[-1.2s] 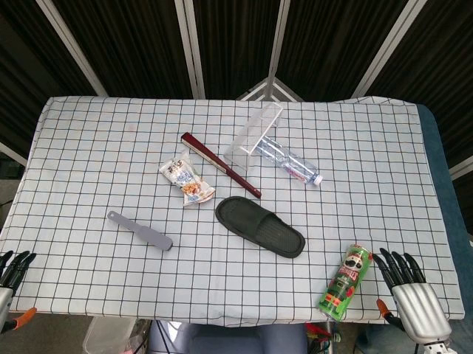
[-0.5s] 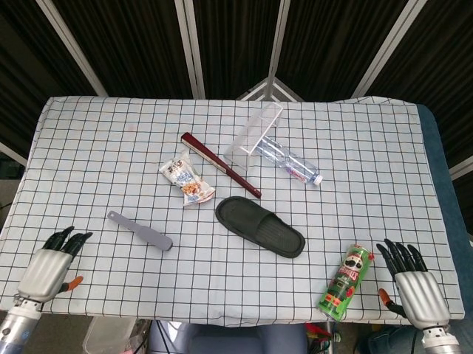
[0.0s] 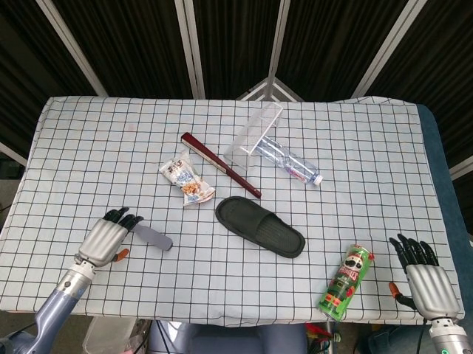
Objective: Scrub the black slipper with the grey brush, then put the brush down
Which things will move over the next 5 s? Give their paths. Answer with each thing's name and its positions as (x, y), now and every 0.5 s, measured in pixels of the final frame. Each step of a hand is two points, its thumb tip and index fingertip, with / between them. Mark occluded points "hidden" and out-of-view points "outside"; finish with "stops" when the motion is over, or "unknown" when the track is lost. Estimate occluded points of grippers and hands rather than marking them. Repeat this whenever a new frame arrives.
grey brush: (141, 231) (141, 231) (141, 231) (140, 235) (139, 235) (141, 221) (159, 205) (178, 196) (193, 196) (201, 197) (211, 199)
left robot hand: (128, 250)/(143, 218) (145, 244)/(159, 218) (152, 246)/(164, 224) (154, 245)/(164, 228) (154, 245)/(162, 229) (156, 230)/(163, 216) (174, 214)/(181, 199) (193, 205)/(200, 191) (208, 206)/(215, 192) (216, 206)/(223, 192) (226, 208)/(232, 194)
right robot hand: (391, 282)/(390, 238) (395, 279)/(397, 235) (396, 278)/(397, 235) (398, 278)/(399, 235) (398, 278)/(399, 235) (384, 276)/(383, 233) (343, 271)/(333, 233) (311, 272)/(295, 239) (295, 278)/(277, 247) (289, 280)/(270, 251) (285, 282)/(266, 254)

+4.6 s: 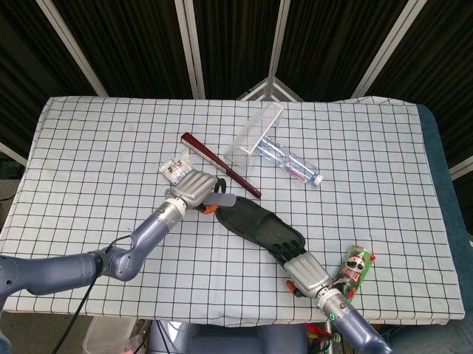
grey brush: (202, 197) (213, 200) (228, 206) (231, 211) (216, 213) (219, 211) (232, 212) (224, 216) (215, 217) (193, 225) (165, 237)
left robot hand: (217, 206)/(223, 192) (228, 209)/(234, 195) (242, 215)/(248, 201) (245, 221)/(251, 207) (231, 222)/(236, 208) (236, 219)/(239, 204) (248, 219)/(251, 204) (241, 223)/(244, 206) (230, 223)/(233, 206) (207, 232)/(212, 214) (178, 244)/(185, 227)
right robot hand: (288, 280)/(269, 251) (284, 283)/(265, 255) (280, 285)/(260, 257) (279, 285)/(259, 258) (278, 287)/(259, 259) (278, 289)/(258, 260) (278, 289)/(258, 260) (278, 289)/(258, 260) (278, 289)/(258, 260) (303, 273)/(286, 241) (331, 258)/(320, 221)

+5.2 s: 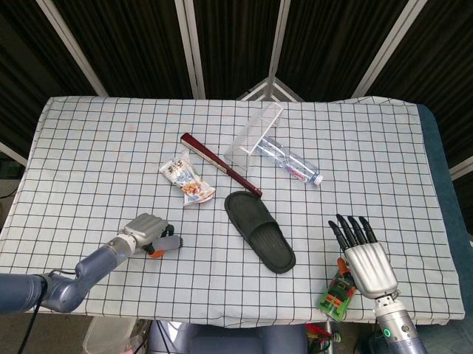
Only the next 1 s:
left robot hand: (163, 252)/(170, 235) (164, 257)/(184, 224) (163, 249)/(179, 200)
right robot hand: (339, 258)/(329, 221) (341, 258)/(331, 221) (348, 257)/(338, 221)

